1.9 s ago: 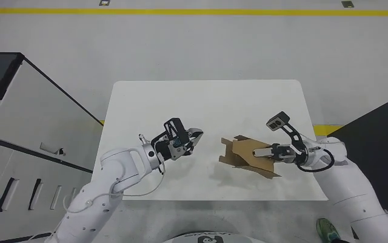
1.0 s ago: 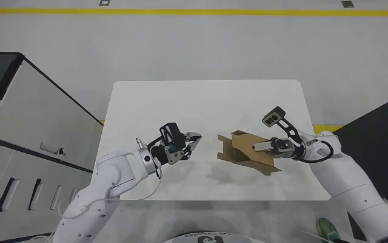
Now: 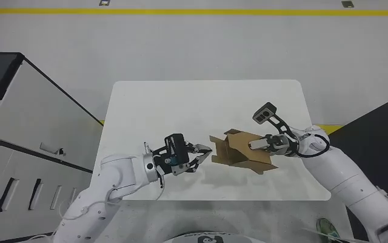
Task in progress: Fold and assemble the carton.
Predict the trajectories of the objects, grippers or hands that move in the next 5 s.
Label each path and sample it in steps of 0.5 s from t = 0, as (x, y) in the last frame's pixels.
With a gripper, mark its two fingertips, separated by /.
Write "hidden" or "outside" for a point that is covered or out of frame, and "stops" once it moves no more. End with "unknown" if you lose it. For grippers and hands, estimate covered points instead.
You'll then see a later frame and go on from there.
brown cardboard carton: (242, 151) (244, 151) (245, 151) (245, 151) (244, 151) (244, 153) (242, 162) stops
robot's left gripper: (213, 152)/(214, 152) (223, 156)/(223, 157) (228, 158)/(228, 159) (231, 159)/(231, 160) (229, 156)/(229, 157) (221, 148)/(221, 149) (220, 149)/(220, 150) (219, 148)/(219, 149) (219, 151)/(219, 152) (224, 155)/(224, 156) (222, 151)/(222, 151)
robot's right gripper: (247, 149)/(247, 149) (245, 150)/(244, 150) (243, 149)/(243, 149) (242, 149)/(242, 149) (246, 146)/(245, 146) (242, 153)/(242, 153) (240, 163)/(240, 163) (240, 169)/(239, 169) (244, 160)/(244, 160) (242, 162)/(242, 162) (240, 165)/(240, 165)

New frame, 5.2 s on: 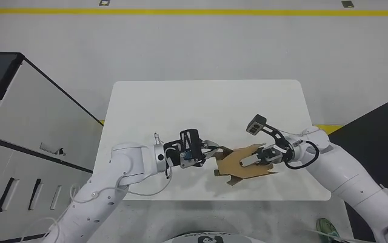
brown cardboard carton: (244, 163) (242, 167) (243, 165) (242, 167) (240, 170) (238, 172) (240, 171) (245, 163) (252, 154) (251, 150) (250, 148)
robot's left gripper: (221, 149)/(221, 149) (222, 150)/(222, 151) (219, 150)/(219, 151) (224, 157)/(224, 157) (224, 155)/(224, 155) (225, 154)/(225, 155) (228, 157)/(229, 157) (221, 143)/(221, 144) (213, 143)/(214, 143) (226, 152)/(226, 152) (232, 156)/(232, 156)
robot's right gripper: (240, 166)/(240, 166) (239, 169)/(239, 169) (243, 163)/(242, 163) (240, 168)/(240, 168) (239, 172)/(239, 172) (238, 175)/(237, 175) (236, 177)/(236, 177) (243, 165)/(243, 165) (255, 150)/(254, 150) (252, 149)/(252, 149) (248, 149)/(248, 149)

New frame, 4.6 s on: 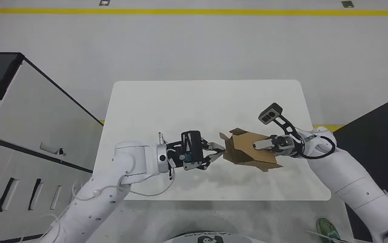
robot's left gripper: (227, 152)/(227, 153) (233, 156)/(233, 157) (234, 156)/(234, 156) (235, 158)/(235, 159) (235, 156)/(235, 157) (235, 157)/(235, 158) (235, 155)/(235, 156) (233, 153)/(233, 154) (239, 162)/(239, 162) stops
robot's right gripper: (252, 149)/(251, 149) (248, 149)/(247, 149) (247, 146)/(246, 146) (245, 146)/(245, 146) (244, 146)/(244, 146) (245, 146)/(244, 146) (244, 145)/(244, 145) (247, 142)/(247, 142) (245, 143)/(244, 143) (242, 147)/(242, 147) (241, 148)/(241, 148)

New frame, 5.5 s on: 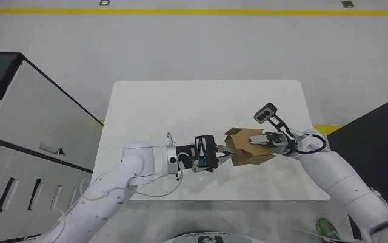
brown cardboard carton: (249, 146) (253, 142) (255, 139) (251, 141) (248, 141) (247, 138) (247, 141) (246, 143) (246, 145) (246, 145) (248, 141)
robot's left gripper: (235, 155)/(235, 155) (230, 153)/(230, 153) (237, 166)/(237, 166) (236, 157)/(236, 158) (240, 159)/(240, 160) (238, 156)/(238, 156) (234, 148)/(234, 149) (241, 154)/(241, 155) (238, 149)/(239, 149) (245, 153)/(245, 153) (231, 136)/(231, 137)
robot's right gripper: (247, 143)/(247, 143) (255, 137)/(254, 137) (251, 136)/(250, 136) (248, 136)/(247, 136) (245, 136)/(245, 137) (244, 133)/(244, 134) (244, 136)/(243, 136) (242, 139)/(242, 139) (241, 138)/(241, 138) (241, 137)/(240, 137) (245, 134)/(245, 134)

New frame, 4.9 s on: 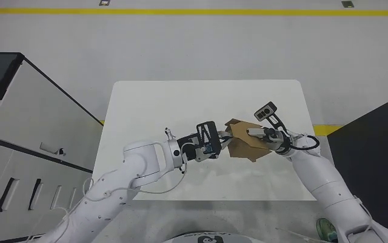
brown cardboard carton: (248, 140) (246, 145) (246, 150) (246, 152) (246, 155) (246, 154) stops
robot's left gripper: (234, 139)/(234, 139) (224, 129)/(224, 130) (232, 138)/(232, 139) (238, 144)/(238, 145) (238, 143)/(239, 144) (240, 146)/(241, 147) (237, 144)/(237, 144) (243, 148)/(243, 149) (240, 147)/(240, 147) (241, 145)/(241, 146) (223, 130)/(223, 130)
robot's right gripper: (245, 134)/(245, 134) (245, 139)/(245, 139) (244, 144)/(244, 144) (242, 147)/(241, 147) (240, 147)/(240, 147) (239, 147)/(239, 147) (241, 146)/(241, 146) (239, 148)/(239, 148) (242, 147)/(241, 147) (242, 147)/(242, 147) (246, 144)/(246, 144)

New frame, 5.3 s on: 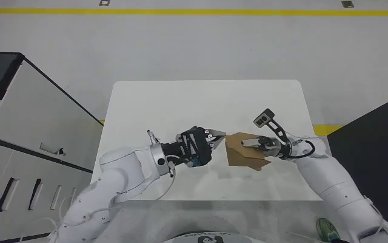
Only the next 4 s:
robot's left gripper: (227, 135)/(227, 136) (228, 139)/(228, 139) (237, 147)/(237, 148) (241, 149)/(241, 150) (243, 150)/(243, 150) (243, 149)/(243, 150) (244, 149)/(244, 150) (234, 138)/(234, 139) (225, 124)/(230, 142)
robot's right gripper: (240, 145)/(240, 146) (241, 147)/(240, 147) (244, 144)/(243, 144) (246, 142)/(246, 143) (245, 143)/(245, 143) (243, 143)/(243, 143) (242, 143)/(242, 143) (245, 142)/(245, 142) (248, 140)/(248, 140)

